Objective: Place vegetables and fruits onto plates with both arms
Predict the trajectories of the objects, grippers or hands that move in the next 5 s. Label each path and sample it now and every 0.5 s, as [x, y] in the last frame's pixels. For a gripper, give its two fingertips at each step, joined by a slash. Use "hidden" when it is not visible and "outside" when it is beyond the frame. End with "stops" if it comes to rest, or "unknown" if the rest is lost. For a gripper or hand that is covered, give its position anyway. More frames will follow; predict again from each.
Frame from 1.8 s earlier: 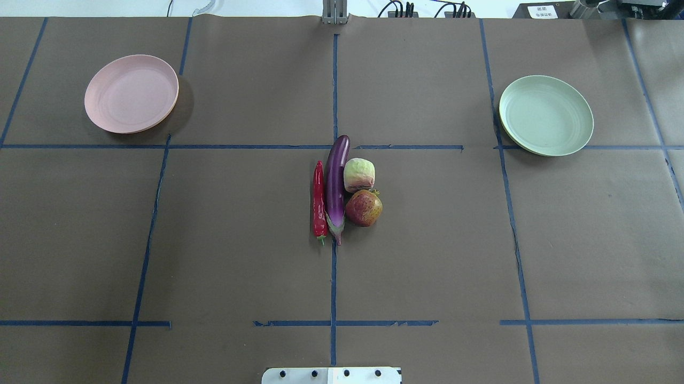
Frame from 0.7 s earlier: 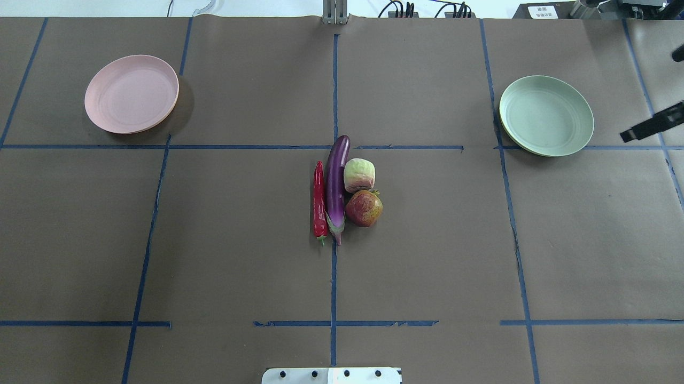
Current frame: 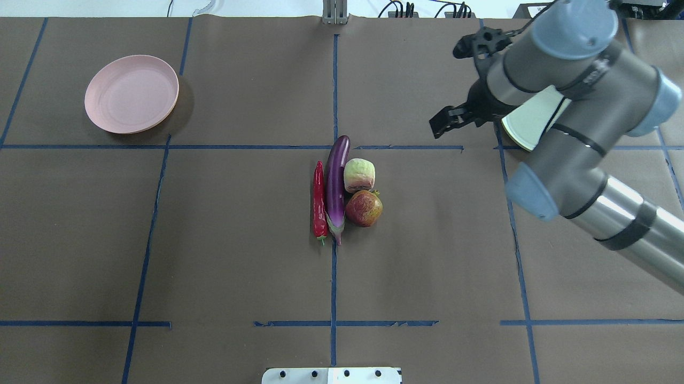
pale green-pink peach: [359, 175] [359, 175] [359, 175] [362, 171] [402, 151] [494, 110] hidden hidden hidden [571, 128] [571, 128]
robot's right gripper: [434, 133]/[471, 123] [343, 138]/[383, 130] [334, 164]/[372, 155] [343, 179]/[376, 170] [364, 147]/[393, 140] [464, 106]/[490, 96] [559, 111]/[582, 98] [563, 115]/[594, 99] [513, 113]/[547, 101] [382, 154]/[422, 151] [346, 189]/[387, 194]

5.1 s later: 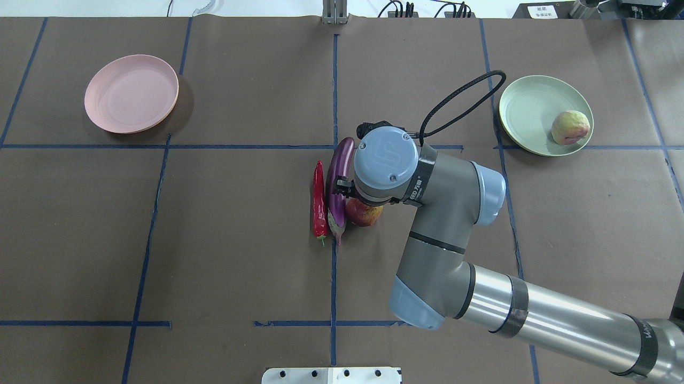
red pomegranate: [364, 208] [364, 208] [364, 208] [364, 208] [365, 204] [399, 164] [478, 116] [506, 124] [534, 131] [531, 128] [525, 124]
robot's right gripper: [348, 194]/[388, 199] [343, 208]/[384, 213] [338, 207]/[379, 211] [340, 205]/[379, 209] [345, 203]/[378, 206] [377, 157]/[411, 156] [470, 112]/[502, 103] [515, 110]/[543, 99] [524, 104]/[558, 93] [583, 73]/[619, 65] outside

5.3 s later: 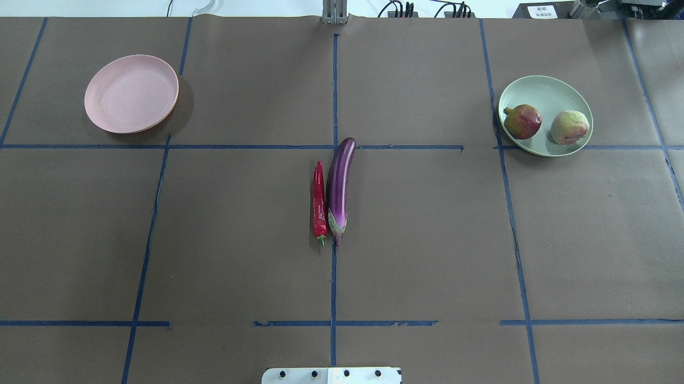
purple eggplant: [341, 188] [341, 188] [341, 188] [341, 188] [341, 188] [343, 187] [311, 140] [206, 93] [175, 90] [143, 88] hidden
robot's left gripper: outside [105, 153]/[143, 160] [241, 200]/[284, 198] [311, 211]/[352, 207] [324, 213]/[358, 209] [333, 209]/[347, 208] [308, 165]/[318, 163] [191, 114]/[201, 113] [140, 107]/[149, 108] [122, 97]/[157, 98] [174, 113]/[214, 108]

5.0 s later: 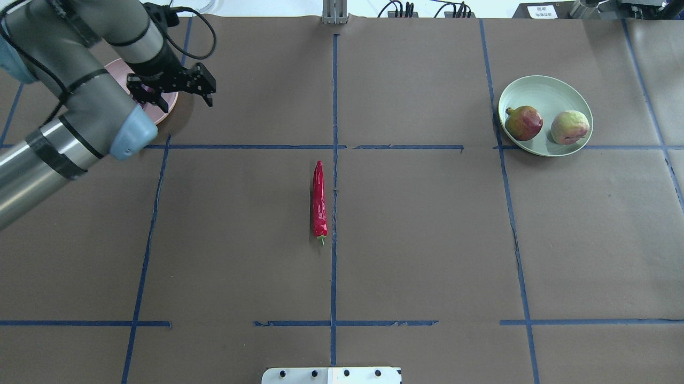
red chili pepper: [320, 203] [320, 203] [320, 203] [320, 203] [320, 203] [288, 169] [238, 125] [162, 86] [158, 97] stops
robot's left gripper: [172, 112]/[213, 107] [267, 182]/[306, 177] [293, 219]/[332, 216] [304, 227]/[327, 226] [306, 230]/[328, 229] [307, 219]/[320, 218] [228, 152]/[241, 150] [136, 106]/[150, 107] [119, 103]/[147, 106] [64, 87]/[105, 93] outside

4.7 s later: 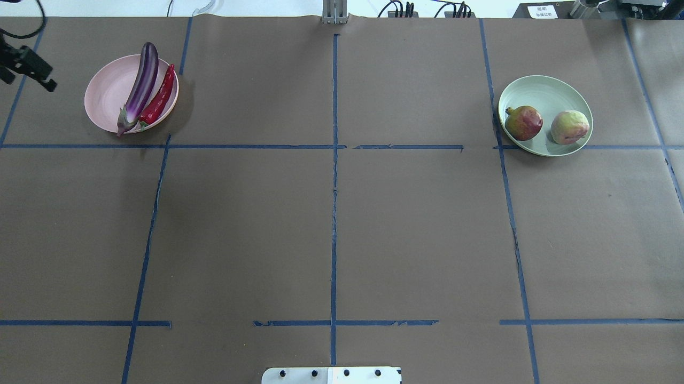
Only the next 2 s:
robot's left gripper: [14, 83]/[53, 90] outside outside outside outside

